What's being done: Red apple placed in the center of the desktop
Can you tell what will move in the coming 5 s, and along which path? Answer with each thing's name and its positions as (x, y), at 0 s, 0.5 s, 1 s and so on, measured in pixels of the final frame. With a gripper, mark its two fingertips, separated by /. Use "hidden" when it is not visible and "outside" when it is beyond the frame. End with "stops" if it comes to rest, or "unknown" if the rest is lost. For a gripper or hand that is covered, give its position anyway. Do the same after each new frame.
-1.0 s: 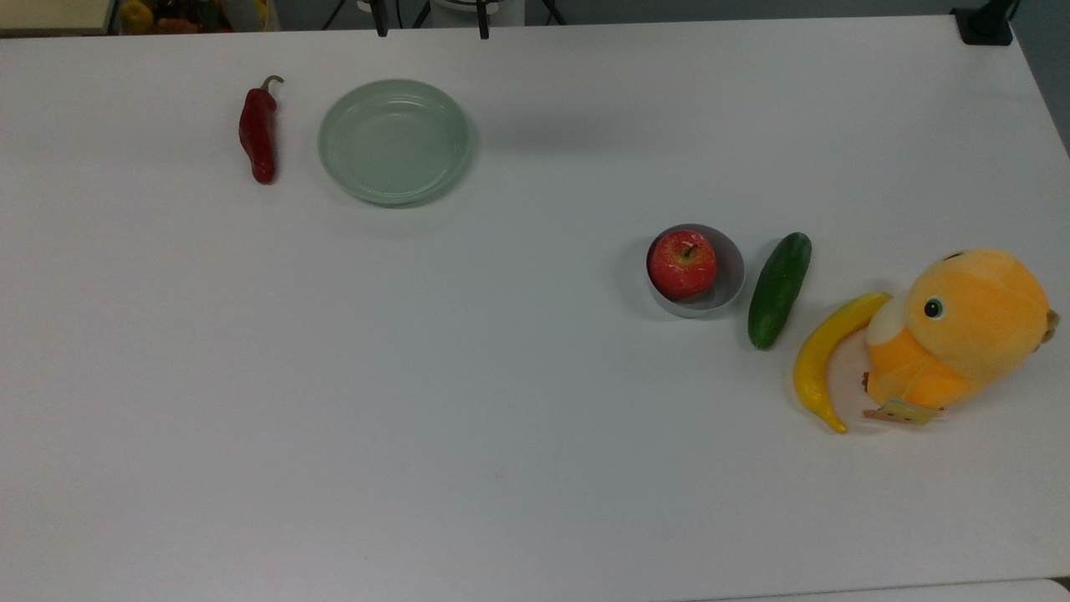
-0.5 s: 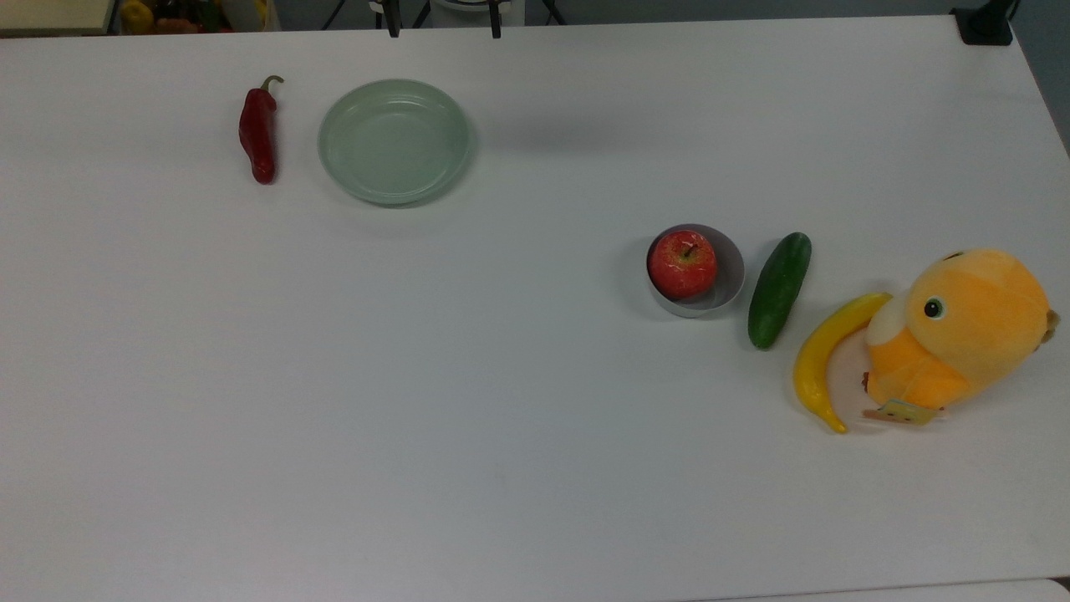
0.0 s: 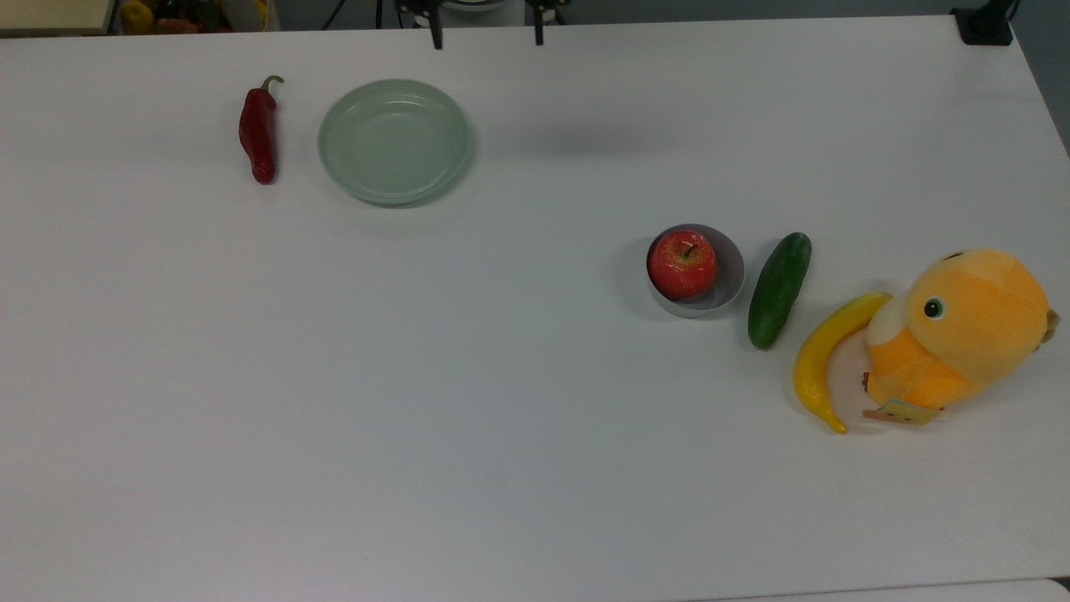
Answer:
red apple: (682, 264) (682, 264) (682, 264) (682, 264) (685, 265) (683, 267) (685, 268) (686, 258) (656, 235) (581, 200) (474, 194)
gripper: (442, 43)/(534, 40) (518, 113)/(604, 103) (578, 180)/(658, 167) (640, 240)/(714, 222) (662, 268)/(731, 248) (657, 274)/(718, 254) (667, 274)/(714, 258) (671, 270)/(720, 254) (653, 227)/(706, 213) (567, 185)/(627, 176) (434, 199)/(495, 191)

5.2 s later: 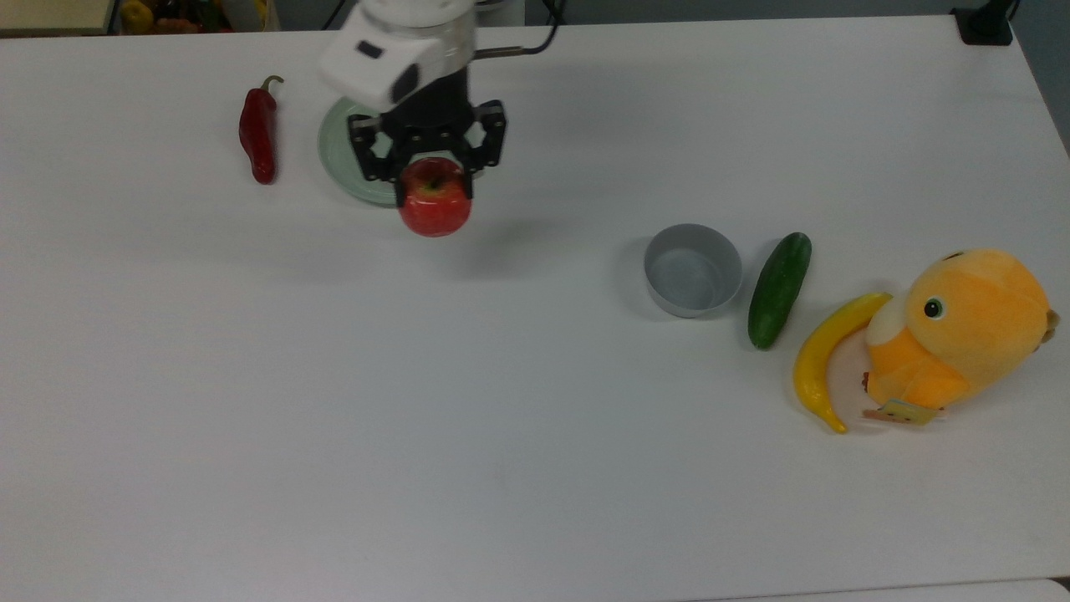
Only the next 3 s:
red apple: (435, 197) (386, 214) (388, 248) (393, 261) stops
gripper: (404, 200)/(465, 193) (355, 217)/(412, 211) (362, 252)/(415, 248) (360, 260)/(419, 257) (342, 248)/(417, 250) (326, 173)/(407, 184) (329, 7)/(415, 22)

